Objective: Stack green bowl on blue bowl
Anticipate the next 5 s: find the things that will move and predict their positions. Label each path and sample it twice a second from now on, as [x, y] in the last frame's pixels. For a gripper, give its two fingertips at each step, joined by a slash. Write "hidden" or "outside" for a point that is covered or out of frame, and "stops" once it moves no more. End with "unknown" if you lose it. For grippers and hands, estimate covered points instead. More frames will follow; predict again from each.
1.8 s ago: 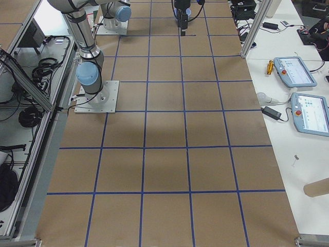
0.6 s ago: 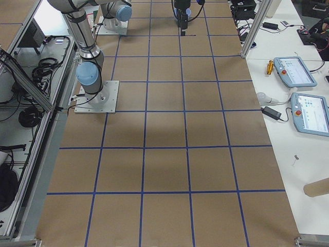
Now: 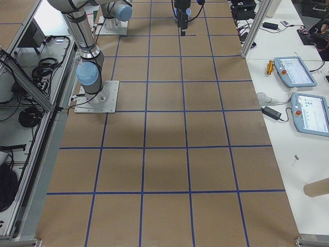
robot's left gripper: outside outside outside outside outside outside outside outside outside [177, 4]/[177, 4] [175, 7]/[175, 8]

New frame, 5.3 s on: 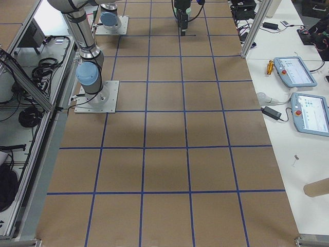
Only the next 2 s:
robot's left gripper: [175, 7]/[173, 8] [177, 0]/[172, 6] outside outside outside

